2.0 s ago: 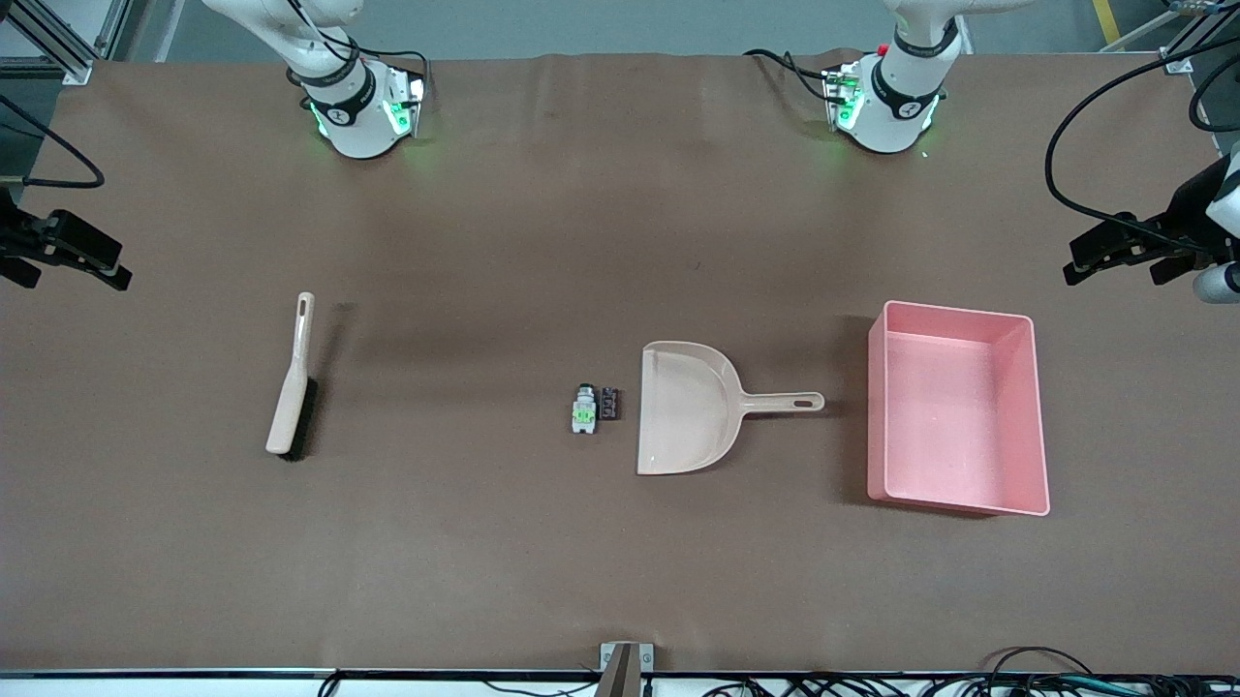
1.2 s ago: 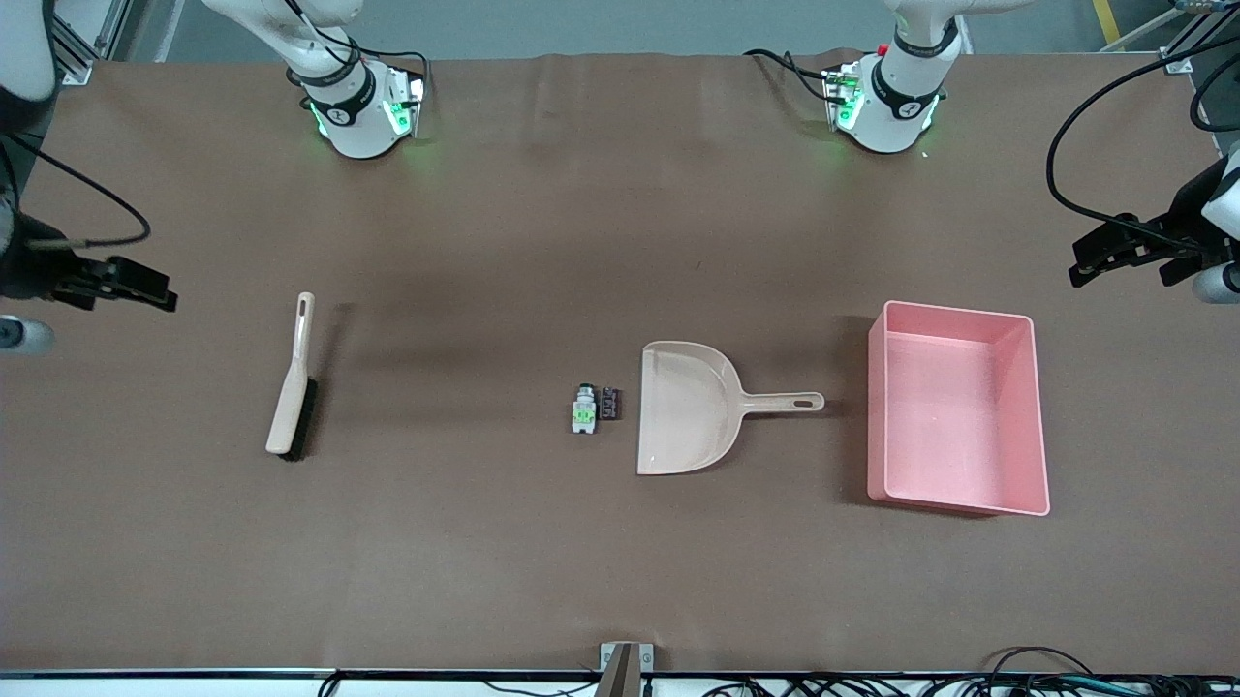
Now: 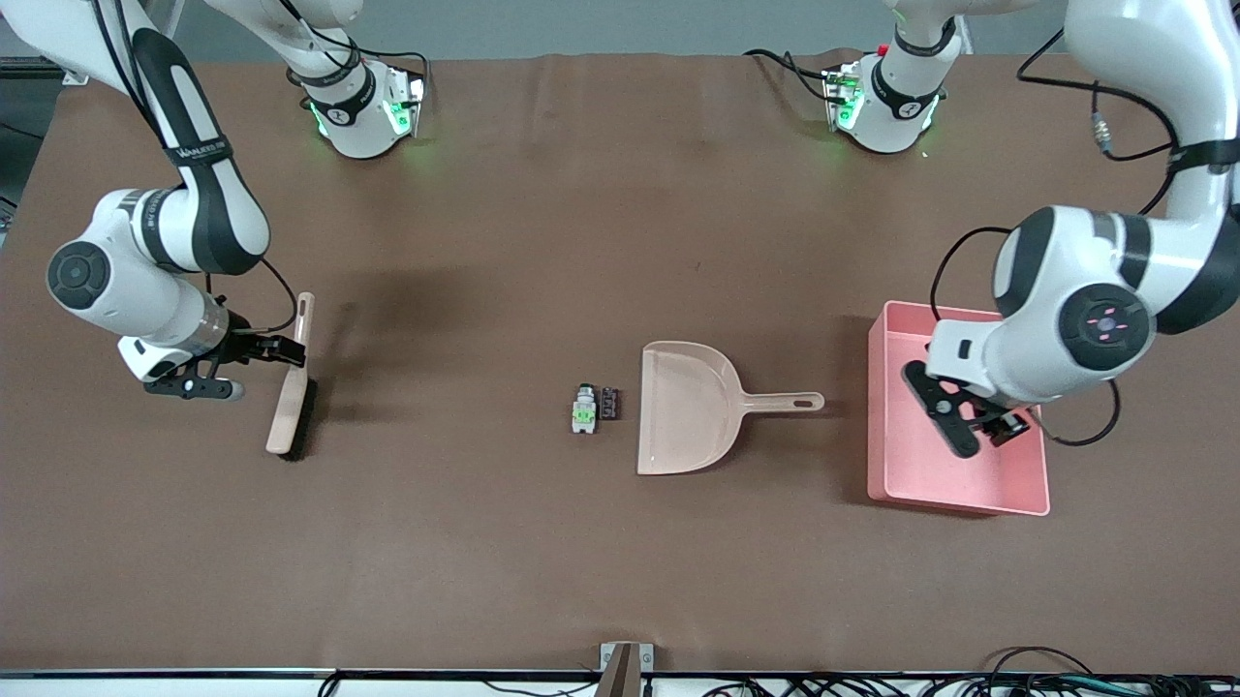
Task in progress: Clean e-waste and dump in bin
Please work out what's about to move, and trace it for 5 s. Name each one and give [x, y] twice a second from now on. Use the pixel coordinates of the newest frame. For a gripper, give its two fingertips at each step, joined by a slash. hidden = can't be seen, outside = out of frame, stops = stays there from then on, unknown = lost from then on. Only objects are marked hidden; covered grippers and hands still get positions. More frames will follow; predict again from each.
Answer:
beige hand brush: [294, 387] [294, 387] [294, 387] [293, 383] [304, 387] [358, 386] [415, 378] [469, 367] [513, 365] [554, 366] [577, 368]
robot's left gripper: [935, 373]/[973, 427] [911, 385]/[925, 444] [851, 383]/[856, 437] [823, 392]/[830, 444] [797, 394]/[803, 445] [771, 396]/[775, 439] [768, 403]/[769, 436] [760, 401]/[761, 433] [746, 396]/[747, 427] stops
robot's right gripper: [249, 358]/[300, 362] [267, 374]/[315, 377] [279, 377]/[321, 380] [292, 374]/[312, 375] [294, 379]/[314, 379] [351, 381]/[371, 382] [415, 372]/[435, 373] [462, 359]/[483, 360] [512, 353]/[532, 356] [550, 360]/[569, 362] [574, 361]/[593, 365]

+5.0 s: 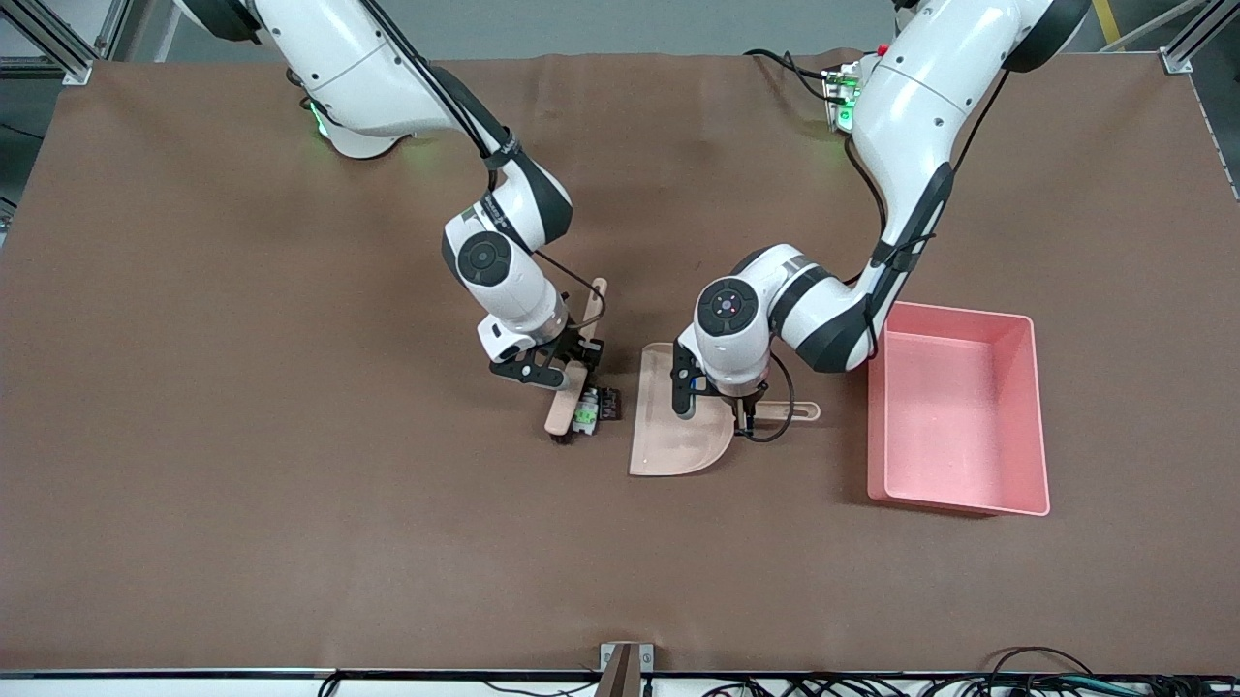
beige hand brush: [575, 368] [602, 370] [628, 366] [642, 363] [654, 361] [638, 366] [612, 374] [573, 387] [459, 422] [338, 446] [285, 443]
beige dustpan: [696, 410] [694, 412] [694, 413] [695, 414] [707, 417] [716, 421] [724, 426] [745, 438] [836, 475] [916, 454] [970, 421]
green and white electronic part: [585, 412] [610, 416] [633, 418] [648, 417] [662, 420] [672, 426] [679, 431] [701, 444] [800, 487] [880, 469] [919, 442]
small black electronic part: [610, 403] [630, 405] [674, 405] [708, 408] [726, 410] [735, 413] [741, 416] [757, 425] [833, 458] [917, 434] [957, 411]
robot's left gripper: [745, 400]/[746, 428] [745, 406]/[746, 424] [745, 407]/[746, 424] [746, 407]/[747, 425] [760, 407]/[761, 425] [775, 413]/[777, 431] [776, 411]/[778, 430] [794, 415]/[798, 434] [905, 448]/[917, 468] [979, 403]/[993, 424] [1057, 390]/[1068, 411]
robot's right gripper: [572, 361]/[591, 365] [598, 364]/[618, 368] [628, 354]/[648, 357] [640, 351]/[660, 354] [650, 352]/[670, 354] [655, 351]/[675, 353] [646, 351]/[667, 353] [569, 376]/[592, 379] [450, 417]/[473, 420] [334, 434]/[357, 438] [276, 433]/[297, 437]

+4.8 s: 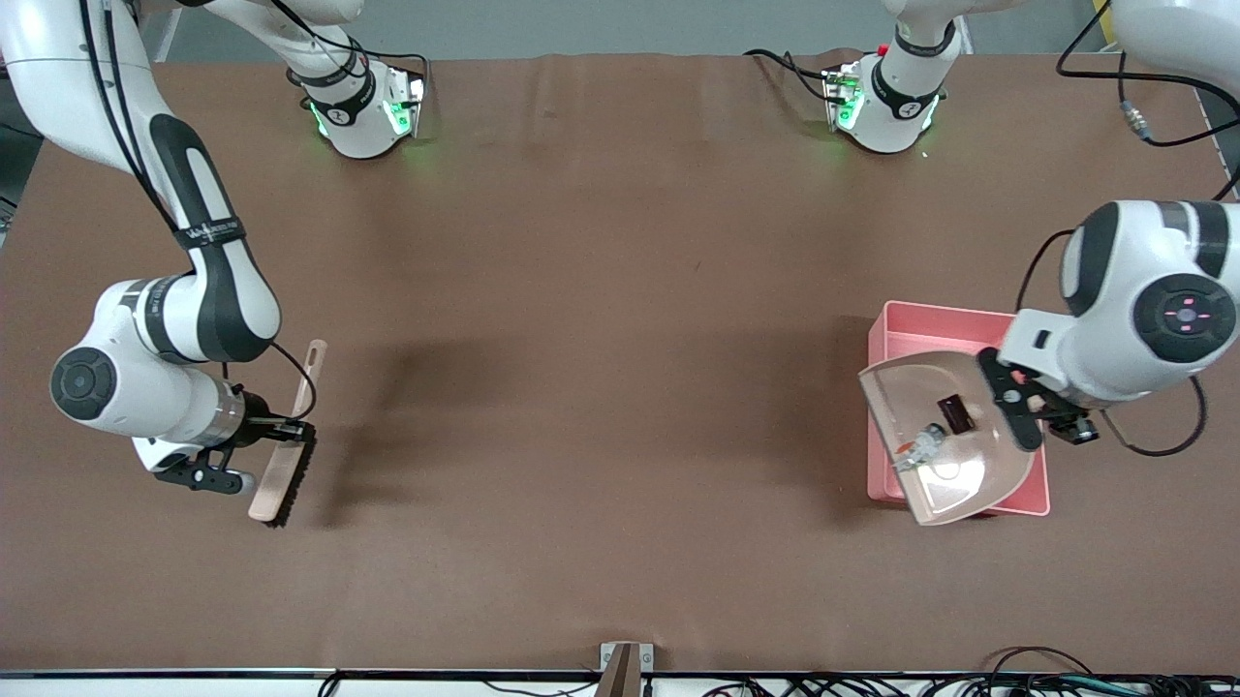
beige hand brush: [289, 443] [277, 443] [269, 441] [275, 411] [281, 371] [287, 350] [289, 347] [292, 348] [297, 345] stops
beige dustpan: [959, 432] [993, 400] [1024, 370] [1039, 381] [922, 404] [779, 410] [724, 410] stops
small black electronic part: [957, 414] [958, 403] [955, 395] [937, 401] hidden [936, 401] stops
robot's left gripper: [1027, 395]/[1038, 416] [1070, 369]/[1080, 389] [1099, 336]/[1108, 356] [1101, 345]/[1113, 366] [988, 379]/[992, 403] [833, 407]/[835, 427] [774, 401]/[776, 420] [766, 403]/[765, 421] [785, 402]/[784, 438] [828, 379]/[839, 436] [939, 374]/[999, 425]
robot's right gripper: [289, 432]/[310, 436] [269, 434]/[290, 437] [270, 431]/[290, 435] [273, 405]/[293, 407] [277, 354]/[297, 355] [286, 339]/[306, 340] [283, 336]/[303, 338] [284, 336]/[304, 337] [280, 336]/[307, 337] [257, 345]/[302, 346] [163, 333]/[226, 333]

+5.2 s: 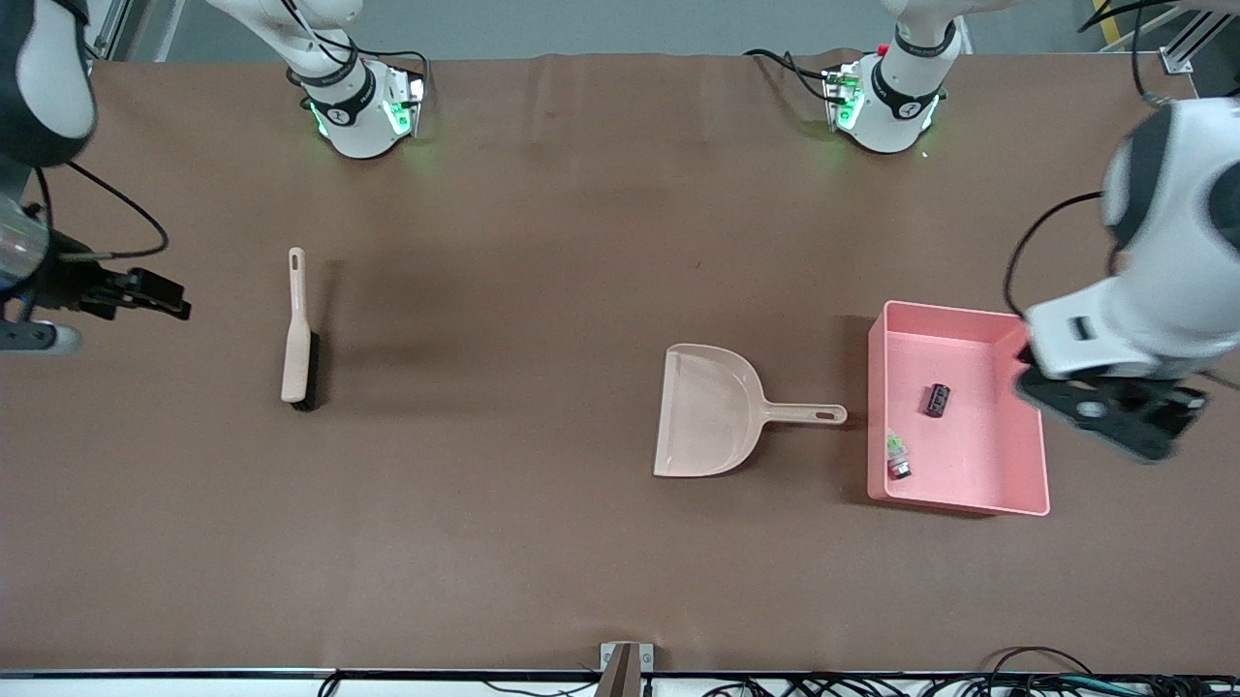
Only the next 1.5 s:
robot's left gripper: [1037, 383]/[1121, 427] [1144, 339]/outside [1113, 316]/[1201, 322] [1054, 284]/[1139, 292]
robot's right gripper: [119, 314]/[187, 314] [44, 284]/[125, 284] [20, 282]/[103, 284] [9, 281]/[93, 283]

